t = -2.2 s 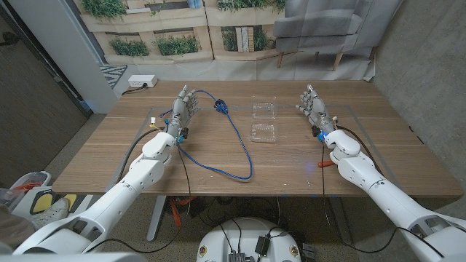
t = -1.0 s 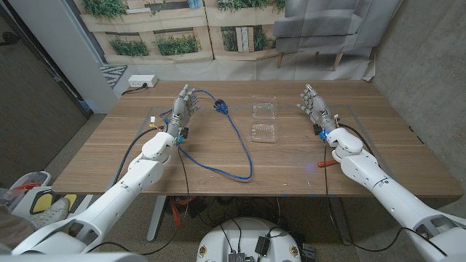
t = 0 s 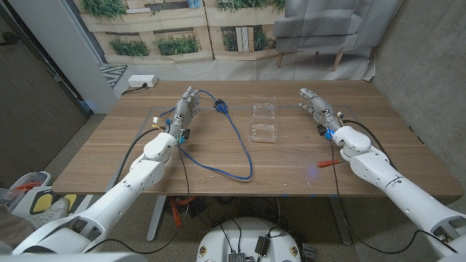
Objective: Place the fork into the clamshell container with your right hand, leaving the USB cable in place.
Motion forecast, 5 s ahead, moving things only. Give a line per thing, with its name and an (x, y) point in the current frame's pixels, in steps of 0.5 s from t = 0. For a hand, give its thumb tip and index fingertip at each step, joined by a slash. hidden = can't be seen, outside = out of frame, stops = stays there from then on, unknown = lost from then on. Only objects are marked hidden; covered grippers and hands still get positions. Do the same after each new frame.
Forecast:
right hand: (300, 92)/(302, 89) (299, 93)/(304, 89) (299, 95)/(304, 88) (296, 97)/(303, 87) (295, 98)/(302, 87) (295, 101)/(302, 87) (295, 103)/(301, 87) (293, 108)/(299, 90) (294, 112)/(298, 92) (296, 116)/(298, 95) (298, 119)/(299, 97)

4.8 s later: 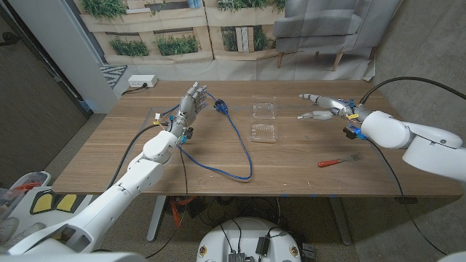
right hand: (297, 118)/(299, 95) (299, 122)/(300, 98) (302, 125)/(301, 101) (306, 127)/(303, 103) (307, 128)/(304, 104) (308, 129)/(304, 106) (309, 131)/(304, 108) (311, 133)/(305, 111) (314, 136)/(307, 115) (316, 141)/(310, 119) (320, 145)/(313, 122)

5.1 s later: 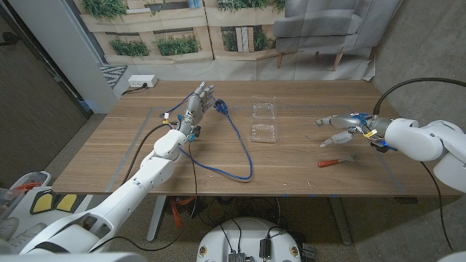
right hand: (320, 146)/(314, 123) (323, 148)/(317, 123) (324, 150)/(318, 124) (325, 152)/(318, 127) (325, 154)/(318, 130) (327, 157)/(319, 132) (329, 160)/(320, 135) (330, 162)/(322, 137) (332, 164)/(323, 139) (332, 165)/(321, 142) (331, 166)/(319, 143)

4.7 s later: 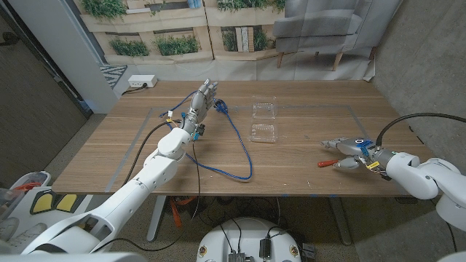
fork with orange handle: (339, 161) (339, 161) (339, 161) (339, 161) (339, 161) (339, 161) (339, 161) (340, 163) (341, 164) (343, 160) (342, 151)
right hand: (333, 166)/(320, 143) (331, 167)/(317, 143) (330, 167)/(317, 144) (330, 168)/(316, 146) (329, 168)/(315, 147) (329, 168)/(316, 148) (330, 168)/(317, 149) (329, 168)/(316, 149) (330, 167)/(316, 149) (331, 163)/(319, 143) (331, 154)/(319, 134)

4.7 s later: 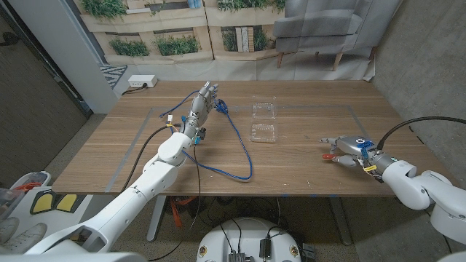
fork with orange handle: (344, 156) (341, 147) (339, 138) (337, 128) (335, 123) (331, 116) (325, 111) (319, 106) (314, 102) (309, 98) (304, 96)
left hand: (217, 85)/(209, 82) (216, 85)/(208, 81) (214, 85)/(207, 81) (213, 84)/(205, 81) (213, 83)/(206, 80) (213, 83)/(207, 80) (213, 84)/(206, 81) (211, 84)/(205, 82) (209, 85)/(203, 82) (207, 85)/(201, 82) (204, 85)/(198, 82)
right hand: (332, 159)/(320, 140) (331, 150)/(318, 131) (330, 140)/(316, 121) (328, 131)/(313, 112) (325, 126)/(309, 107) (322, 119)/(306, 102) (316, 114)/(299, 97) (310, 109)/(293, 92) (305, 107)/(285, 91) (301, 104)/(281, 88) (296, 102)/(277, 87)

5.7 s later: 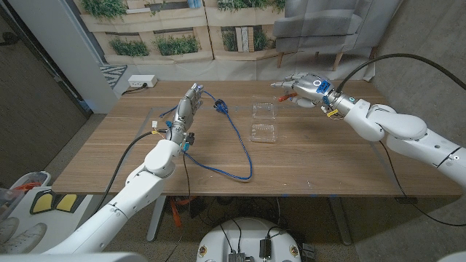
fork with orange handle: (299, 93) (293, 94) (287, 94) (282, 95) (277, 98) (272, 100) (267, 103) (264, 106) (262, 110) (260, 113) (259, 116)
left hand: (202, 86)/(196, 84) (199, 86)/(194, 84) (197, 87)/(191, 85) (196, 88)/(190, 86) (196, 89)/(190, 87) (197, 89)/(190, 87) (198, 89)/(191, 87) (197, 89)/(191, 87) (194, 88)/(188, 87) stops
right hand: (291, 99)/(271, 85) (284, 100)/(265, 87) (279, 100)/(260, 87) (275, 102)/(254, 89) (270, 104)/(248, 92) (265, 107)/(243, 95) (261, 110)/(238, 98) (258, 114)/(235, 102) (255, 117)/(233, 106) (254, 120)/(231, 109) (252, 123)/(229, 112)

